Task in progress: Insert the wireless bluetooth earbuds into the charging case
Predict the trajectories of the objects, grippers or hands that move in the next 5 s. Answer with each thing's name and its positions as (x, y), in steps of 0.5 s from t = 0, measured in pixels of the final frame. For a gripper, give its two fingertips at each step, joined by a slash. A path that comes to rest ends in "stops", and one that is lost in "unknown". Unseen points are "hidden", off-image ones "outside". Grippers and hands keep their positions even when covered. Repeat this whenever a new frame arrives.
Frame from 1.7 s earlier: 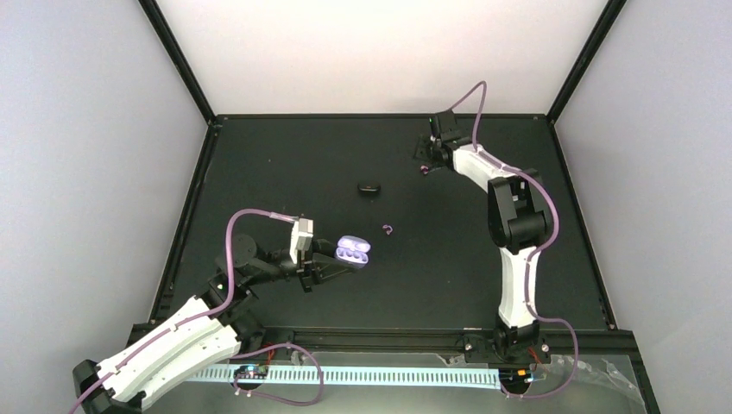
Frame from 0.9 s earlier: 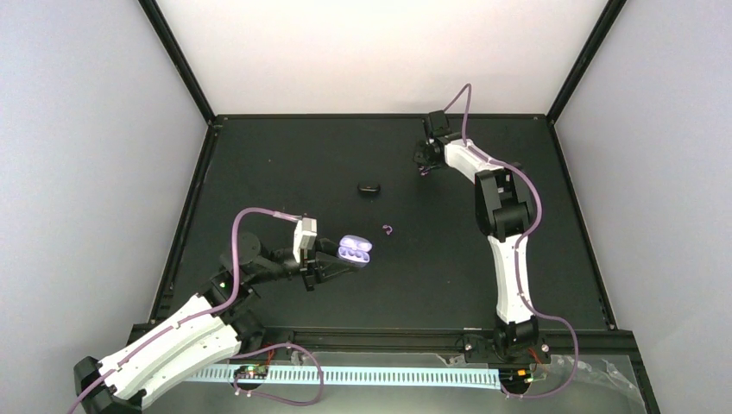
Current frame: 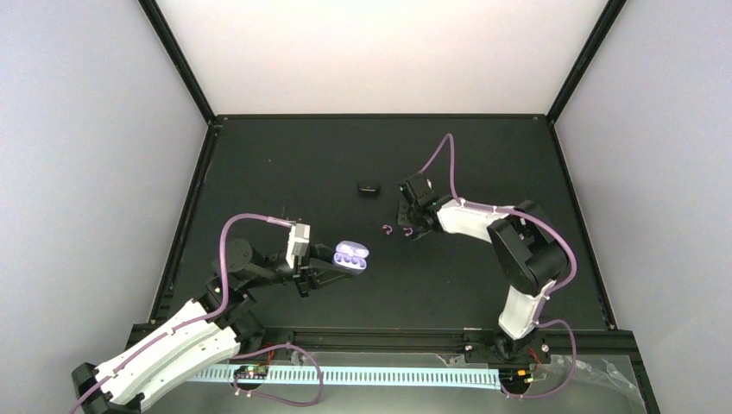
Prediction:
purple earbud: (408, 232) (407, 234) (405, 237) (405, 237) (405, 237) (405, 236) (403, 236) (401, 236) (400, 239) (402, 247) (405, 256)
right gripper: (401, 225)/(412, 236) (401, 228)/(409, 238) (401, 231)/(406, 241) (401, 231)/(406, 241) (405, 224)/(409, 236) (405, 226)/(409, 236) (402, 227)/(407, 237) (397, 228)/(404, 238) (395, 231)/(403, 241) (399, 238)/(407, 248) (403, 245)/(411, 255)

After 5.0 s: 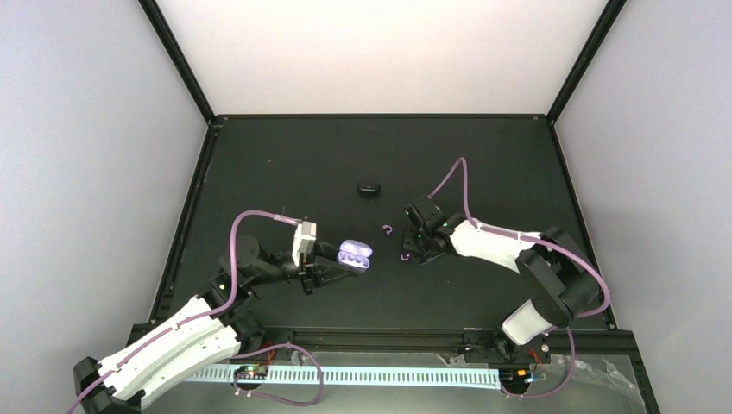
purple earbud: (405, 256) (405, 256) (405, 256) hidden hidden (405, 261) (405, 261) hidden hidden hidden (401, 271)
right gripper: (404, 246)/(412, 255) (396, 245)/(405, 252) (392, 250)/(404, 256) (394, 256)/(404, 262) (396, 261)/(405, 266) (392, 261)/(404, 264) (394, 262)/(404, 266) (396, 265)/(405, 266) (396, 268)/(406, 269) (392, 265)/(403, 268) (388, 262)/(400, 266)

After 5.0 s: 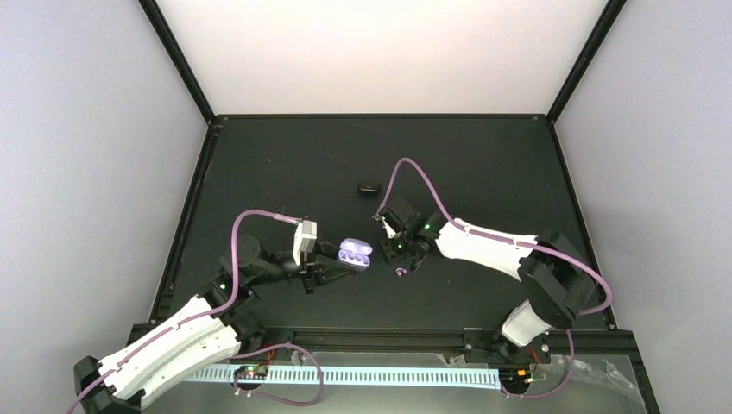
lavender charging case: (355, 254) (355, 254) (355, 255) (355, 255) (355, 255) (352, 251) (344, 226) (345, 191) (337, 183) stops
purple earbud: (401, 271) (402, 272) (402, 274) (402, 274) (401, 274) (399, 264) (394, 216) (397, 171) (349, 185) hidden hidden
left gripper: (349, 250)/(356, 271) (349, 251)/(356, 271) (349, 251)/(356, 272) (349, 252)/(356, 272) (349, 252)/(356, 272) (346, 248)/(354, 267) (339, 229)/(350, 242) (340, 196)/(353, 208) (333, 190)/(346, 201) stops
right gripper: (388, 262)/(400, 265) (390, 266)/(402, 269) (392, 271)/(404, 274) (393, 275)/(406, 277) (392, 277)/(405, 278) (393, 265)/(401, 266) (393, 214)/(397, 219) (396, 170)/(398, 174) (349, 182)/(350, 187) (331, 184)/(332, 190) (327, 183)/(329, 189)

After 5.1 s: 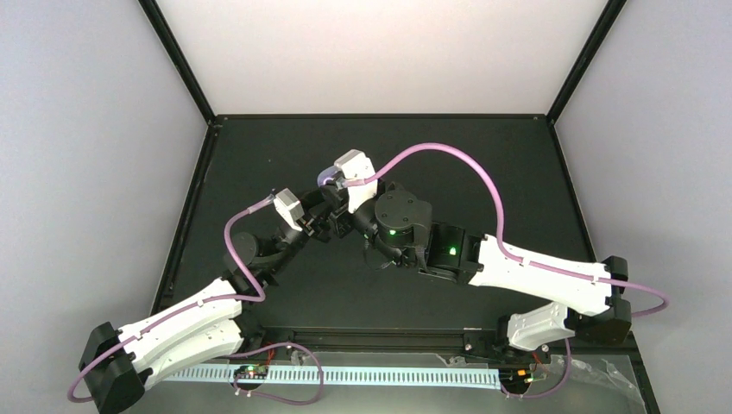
lavender charging case: (334, 181) (333, 182) (333, 182) (333, 182) (333, 182) (335, 182) (341, 197) (353, 224) (358, 240) stops
purple earbud: hidden hidden hidden hidden (337, 184) (338, 183) (343, 199) (354, 226) (359, 242) (360, 246) (379, 268)
left gripper: (331, 188)/(343, 199) (329, 189)/(342, 200) (329, 189)/(342, 200) (330, 189)/(342, 200) (331, 189)/(343, 200) (332, 189)/(344, 200) (337, 203)/(349, 215) (348, 227)/(358, 242) (352, 242)/(362, 259) stops
right gripper: (327, 183)/(329, 189) (328, 183)/(331, 189) (327, 183)/(330, 189) (329, 183)/(330, 190) (339, 183)/(337, 194) (357, 187)/(353, 198) (370, 197)/(366, 210) (384, 226)/(379, 247) (372, 239)/(372, 253) (364, 240)/(365, 253) (369, 234)/(369, 245)

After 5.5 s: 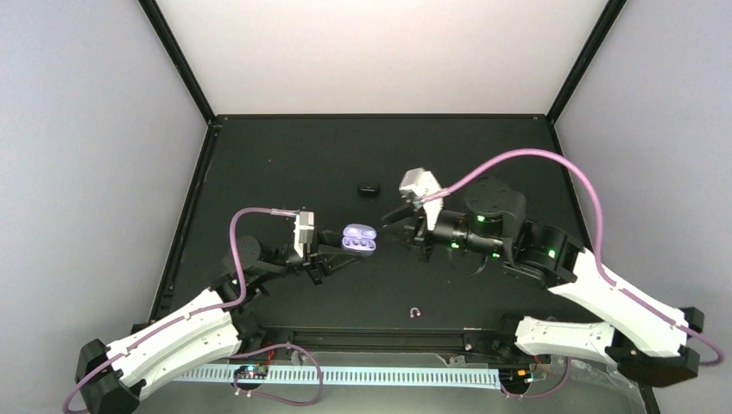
lavender charging case: (359, 239) (349, 232) (347, 234) (348, 238) (349, 239) (348, 239) (348, 239) (348, 239) (348, 239) (344, 231) (345, 217)
purple earbud: (415, 312) (422, 315) (424, 313) (424, 310) (424, 311) (424, 311) (425, 311) (427, 313) (423, 304) (408, 228) (386, 199)
left gripper: (353, 240)/(361, 255) (344, 235)/(353, 249) (342, 237)/(352, 251) (342, 240)/(352, 254) (343, 242)/(353, 256) (342, 242)/(352, 256) (342, 242)/(352, 256) (342, 242)/(352, 256) (342, 242)/(352, 256) (339, 235)/(350, 247) (341, 222)/(352, 234)
right gripper: (382, 220)/(383, 229) (404, 262)/(413, 269) (414, 283)/(424, 287) (421, 298)/(430, 299) (420, 310)/(430, 309) (420, 310)/(430, 309) (422, 310)/(429, 310) (424, 312)/(430, 312) (421, 303)/(427, 304) (408, 225)/(411, 232) (386, 194)/(388, 201)

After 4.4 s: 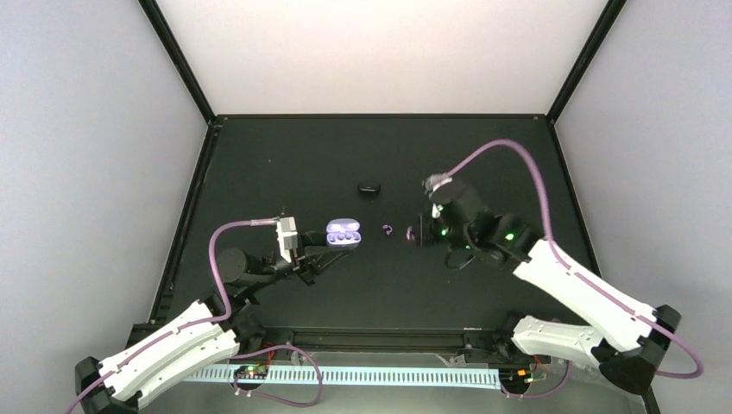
lavender charging case: (343, 233) (346, 217) (342, 212) (337, 208) (335, 206) stops
purple earbud: (411, 234) (390, 198) (364, 202) (350, 205) (344, 205) (340, 205) stops
left gripper: (339, 237)/(349, 249) (341, 223)/(353, 235) (337, 218)/(350, 229) (334, 215)/(346, 225) (331, 213)/(344, 223) stops
right gripper: (411, 231)/(413, 238) (391, 194)/(393, 201) (365, 196)/(367, 203) (351, 199)/(352, 206) (345, 200)/(346, 207) stops

